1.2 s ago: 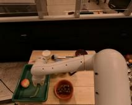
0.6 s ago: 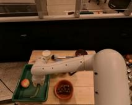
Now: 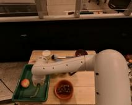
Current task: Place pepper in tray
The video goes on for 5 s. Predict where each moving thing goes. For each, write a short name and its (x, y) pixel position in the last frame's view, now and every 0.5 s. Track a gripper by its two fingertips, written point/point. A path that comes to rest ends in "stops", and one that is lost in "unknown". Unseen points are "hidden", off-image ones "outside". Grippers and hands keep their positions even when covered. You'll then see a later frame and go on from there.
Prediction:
green chili pepper: (37, 91) (37, 91) (44, 87) (45, 88) stops
robot's right gripper: (43, 86)/(32, 88) (45, 85)/(29, 88) (45, 85)/(29, 87) stops

